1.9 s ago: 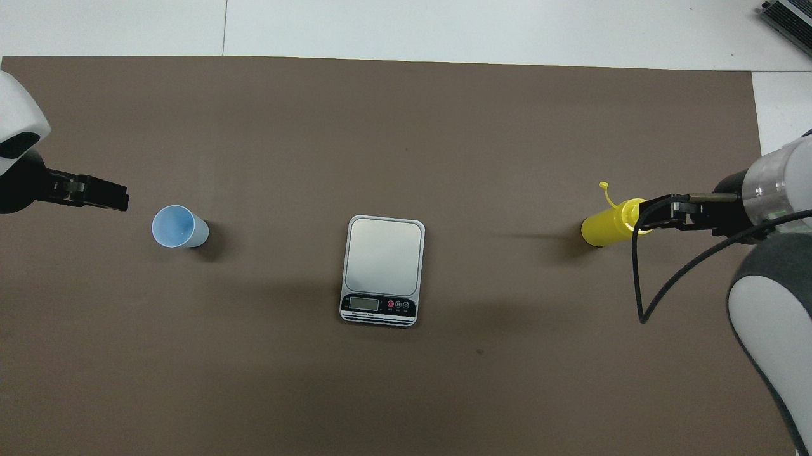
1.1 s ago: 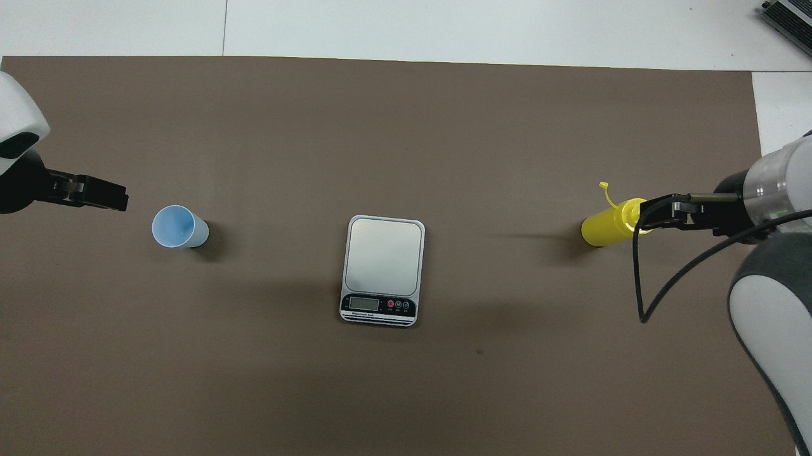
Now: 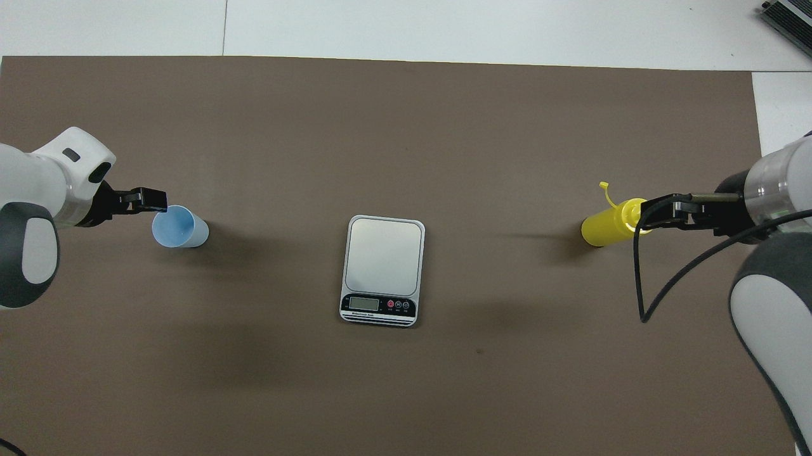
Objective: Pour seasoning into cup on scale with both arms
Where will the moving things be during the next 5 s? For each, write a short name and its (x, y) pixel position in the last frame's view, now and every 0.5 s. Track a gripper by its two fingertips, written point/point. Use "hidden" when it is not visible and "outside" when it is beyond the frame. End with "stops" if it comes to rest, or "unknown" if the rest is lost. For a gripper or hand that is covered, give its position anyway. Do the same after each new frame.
blue plastic cup: (180, 227) (180, 227) (181, 227) (200, 203) (254, 196) (346, 225) (373, 239) (381, 245) (375, 238) (383, 242) (381, 243)
robot's left gripper: (159, 204)/(107, 211) (172, 218)/(124, 229) (171, 228)/(159, 231) (162, 206)/(160, 206) (239, 198)/(236, 198) (332, 226)/(330, 227) (355, 237)/(353, 237) (367, 244)/(361, 244) (361, 223)/(316, 227) (255, 195)/(199, 195) (161, 197)/(96, 191)

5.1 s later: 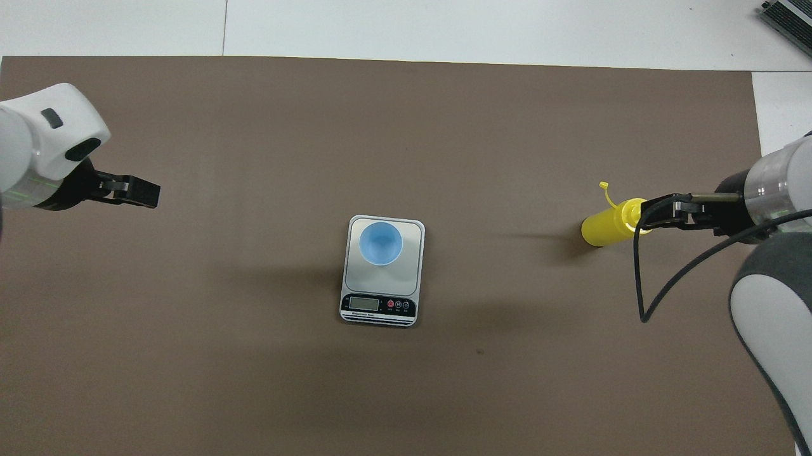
yellow squeeze bottle: (618, 223) (618, 223) (618, 223) (618, 223) (618, 223) (618, 223) (618, 223) (618, 223) (618, 223) (616, 220) (611, 201)
robot's left gripper: (147, 198)/(80, 191) (107, 204)/(39, 197) (96, 200)/(29, 195) (100, 199)/(32, 192) (100, 203)/(31, 195) (100, 204)/(32, 196) (101, 204)/(33, 196) (96, 205)/(28, 198) (92, 207)/(21, 198) (88, 207)/(18, 198) (84, 207)/(14, 199)
robot's right gripper: (715, 227)/(647, 222) (715, 227)/(647, 222) (727, 227)/(660, 220) (723, 219)/(657, 204) (725, 218)/(678, 174) (720, 193)/(690, 143) (685, 197)/(663, 150) (653, 219)/(634, 175) (626, 240)/(610, 197) (612, 242)/(601, 208) (607, 218)/(600, 188)

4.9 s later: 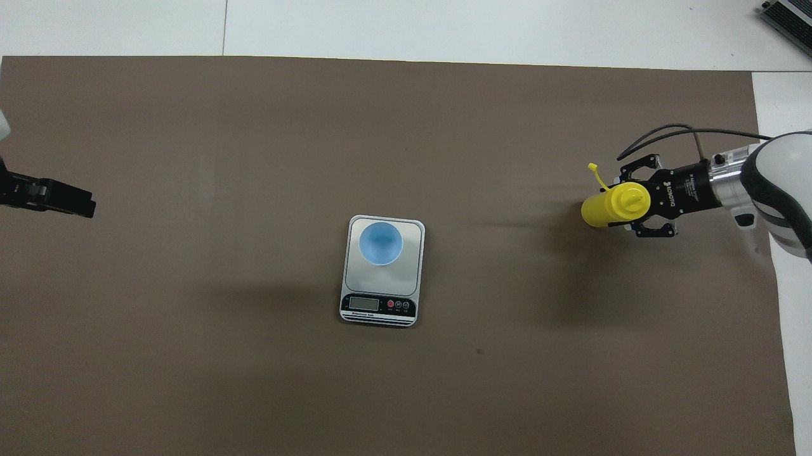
yellow squeeze bottle: (614, 205) (596, 176) (519, 164) (471, 163) (454, 160) (442, 163) (432, 166) (427, 169) (424, 171) (424, 169) (435, 160)
robot's right gripper: (609, 224)/(601, 194) (582, 190)/(579, 160) (526, 176)/(523, 145) (475, 177)/(464, 148) (459, 173)/(442, 148) (451, 173)/(430, 151) (436, 174)/(415, 155) (433, 176)/(410, 159) (432, 178)/(410, 162) (433, 171)/(410, 154) (451, 162)/(434, 141)

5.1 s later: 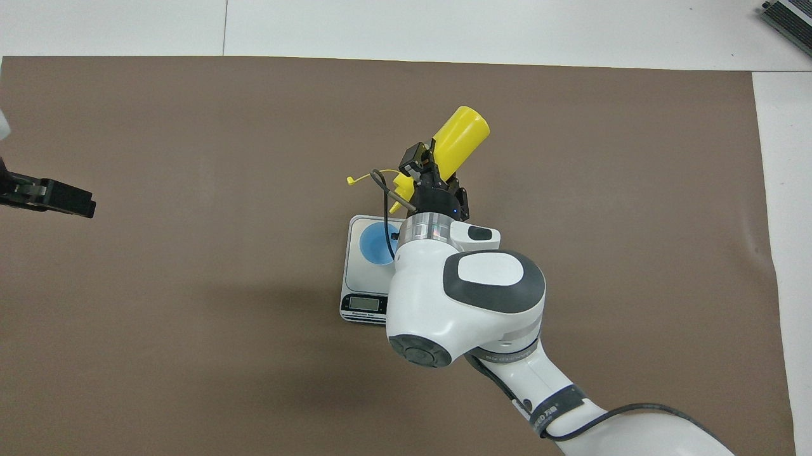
yellow squeeze bottle: (444, 155) (462, 152) (483, 167) (523, 206) (570, 209) (586, 214) (603, 255) stops
robot's left gripper: (84, 207)/(14, 199) (84, 207)/(14, 199) (84, 207)/(14, 199) (84, 207)/(14, 199) (84, 207)/(14, 199) (84, 207)/(14, 199) (86, 204)/(15, 196) (109, 198)/(38, 194) stops
robot's right gripper: (457, 162)/(442, 139) (475, 171)/(466, 144) (496, 191)/(487, 164) (535, 216)/(523, 190) (570, 225)/(560, 198) (595, 249)/(588, 221) (599, 272)/(594, 235) (640, 268)/(631, 219) (690, 260)/(660, 218) (672, 246)/(619, 225) (691, 224)/(627, 210)

